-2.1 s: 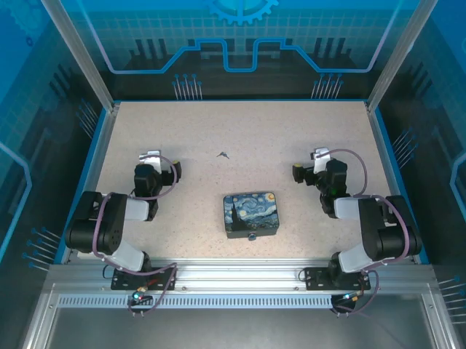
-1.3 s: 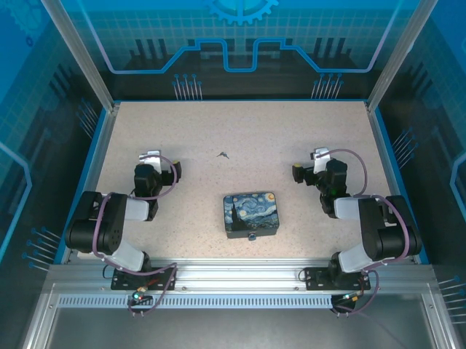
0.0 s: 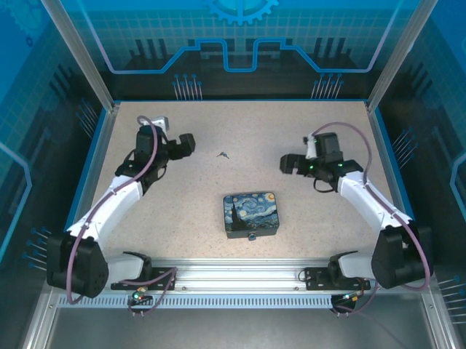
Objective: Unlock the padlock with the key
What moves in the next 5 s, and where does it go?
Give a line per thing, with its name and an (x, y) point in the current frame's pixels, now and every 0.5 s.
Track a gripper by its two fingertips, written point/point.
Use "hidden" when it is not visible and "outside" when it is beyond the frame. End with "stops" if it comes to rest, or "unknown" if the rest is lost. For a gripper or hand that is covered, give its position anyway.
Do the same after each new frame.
Starry Night tin box: (251, 215) (251, 215) (251, 214) (252, 207) (254, 190) (256, 183) stops
small blue padlock: (252, 236) (252, 236) (252, 235) (252, 229) (254, 210) (256, 204) stops
robot's left gripper: (164, 144)/(189, 139) (194, 198)/(217, 194) (214, 213)/(237, 211) (228, 199)/(251, 197) (232, 182)/(254, 177) (231, 177)/(252, 171) (218, 168)/(239, 161) (211, 155)/(228, 144) (218, 150)/(226, 139) (216, 161)/(224, 151) (220, 160)/(226, 151)
robot's right gripper: (284, 163)/(307, 166) (271, 206)/(292, 207) (268, 211)/(286, 213) (268, 203)/(278, 204) (271, 179)/(281, 182) (263, 171)/(280, 179) (268, 170)/(290, 179) (271, 173)/(294, 181) (270, 177)/(292, 185) stops

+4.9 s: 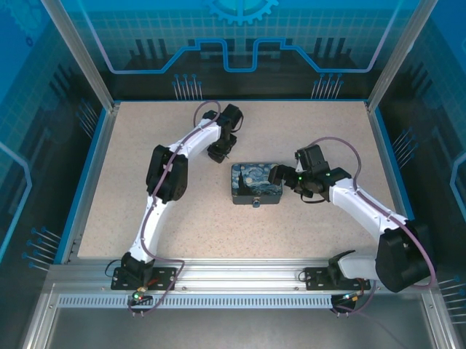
Starry Night tin box: (256, 183) (256, 183) (256, 183) (256, 183) (256, 183) (256, 183) (237, 177) (232, 175) stops
small silver keys: (223, 155) (223, 155) hidden hidden hidden hidden hidden hidden (267, 223) stops
small blue padlock: (256, 204) (256, 204) (256, 204) (256, 204) (256, 204) (256, 204) hidden hidden hidden hidden (230, 194)
robot's left gripper: (219, 159)/(226, 149) (219, 161)/(225, 154) (220, 158)/(220, 158) (217, 147)/(217, 147) (230, 171)/(230, 171) (238, 199)/(238, 199) (238, 203)/(238, 203) (245, 207)/(245, 207) (255, 210)/(270, 212) (231, 193)/(250, 192) (219, 188)/(238, 184)
robot's right gripper: (272, 178)/(294, 186) (274, 177)/(296, 185) (280, 173)/(303, 182) (278, 180)/(299, 189) (265, 189)/(285, 196) (265, 195)/(285, 202) (251, 184)/(268, 191) (256, 166)/(275, 177) (282, 180)/(300, 192) (274, 202)/(291, 207) (274, 222)/(284, 227)

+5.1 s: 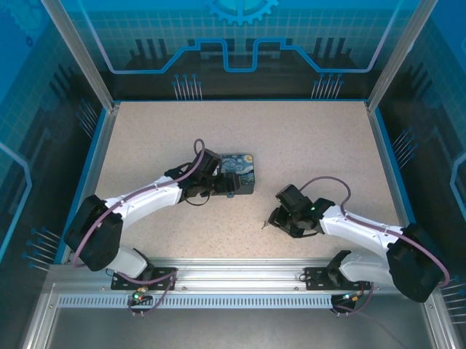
small silver keys: (267, 223) (267, 223) (267, 225) (268, 226) (267, 219) (265, 206) (262, 193) (271, 185) (267, 175) (263, 172) (263, 172)
robot's left gripper: (217, 188)/(236, 184) (220, 186)/(238, 182) (226, 183)/(243, 177) (226, 182)/(243, 176) (226, 183)/(243, 177) (225, 183)/(242, 176) (235, 183)/(248, 173) (242, 177)/(248, 166) (254, 180)/(258, 168) (260, 174)/(263, 166) (261, 173)/(263, 167)
robot's right gripper: (273, 222)/(283, 228) (263, 219)/(274, 226) (263, 220)/(272, 226) (270, 225)/(272, 226) (260, 216)/(260, 216) (260, 195)/(260, 195) (262, 189)/(262, 189) (277, 180)/(277, 180) (271, 173)/(271, 173) (266, 169)/(266, 169) (266, 169)/(266, 169)

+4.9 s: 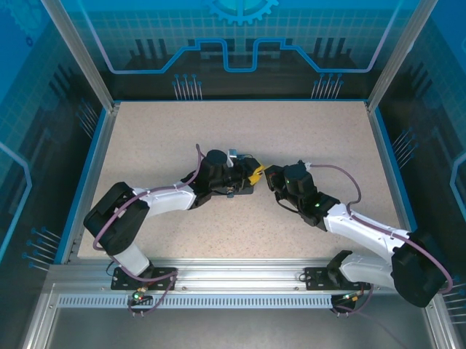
robot's left gripper: (261, 173)/(263, 167) (261, 171)/(262, 168) (262, 170)/(262, 170) (257, 171)/(257, 171) (262, 166)/(262, 166) (265, 167)/(265, 167) (266, 166)/(266, 166) (266, 163)/(266, 163) (257, 161)/(263, 156) (247, 162)/(253, 153) (251, 172)/(257, 163)
robot's right gripper: (266, 170)/(266, 170) (267, 170)/(267, 170) (268, 169)/(268, 170) (294, 160)/(299, 172) (272, 161)/(277, 165) (267, 162)/(270, 165) (266, 166)/(269, 168) (265, 169)/(267, 170) (267, 172)/(267, 172) (262, 174)/(262, 174) (262, 171)/(262, 171)

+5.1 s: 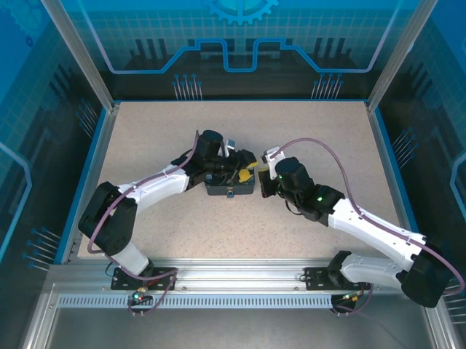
small silver keys: (260, 170) (258, 169) hidden hidden (258, 170) (254, 161) (253, 153) (252, 153) (252, 152) (251, 153) (254, 156)
robot's left gripper: (252, 173)/(258, 164) (254, 173)/(258, 166) (257, 171)/(260, 166) (258, 167)/(259, 167) (259, 166)/(259, 166) (252, 154)/(252, 154) (252, 146)/(252, 146) (252, 145)/(252, 145) (253, 144)/(253, 144) (249, 146)/(254, 142) (239, 148)/(246, 141)
robot's right gripper: (262, 171)/(262, 171) (262, 171)/(262, 171) (259, 170)/(259, 170) (259, 171)/(260, 171) (279, 161)/(291, 162) (268, 159)/(274, 167) (263, 152)/(265, 158) (256, 149)/(258, 154) (254, 148)/(255, 151) (253, 151)/(253, 151) (259, 156)/(259, 156)

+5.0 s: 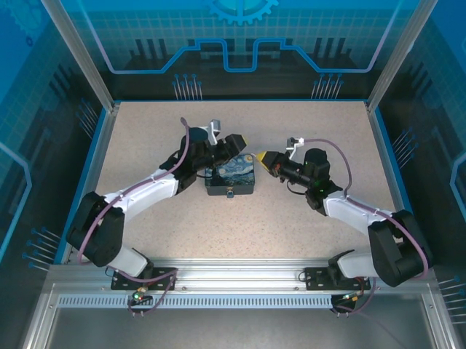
Starry Night tin box: (229, 174) (229, 174) (229, 174) (229, 174) (231, 172) (233, 168) (234, 168) (234, 167) (237, 166) stops
small silver keys: (254, 156) (261, 166) (263, 173) (256, 164) hidden hidden hidden hidden hidden hidden hidden
robot's left gripper: (239, 148)/(246, 142) (225, 171)/(235, 168) (212, 206)/(227, 206) (217, 203)/(232, 204) (225, 193)/(240, 195) (230, 189)/(243, 191) (230, 188)/(244, 190) (235, 188)/(247, 188) (236, 186)/(246, 184) (239, 188)/(249, 188) (240, 187)/(249, 187)
robot's right gripper: (258, 156)/(258, 156) (268, 168)/(268, 168) (264, 173)/(264, 173) (257, 163)/(257, 163) (252, 166)/(252, 166) (250, 163)/(250, 163) (247, 165)/(247, 165) stops

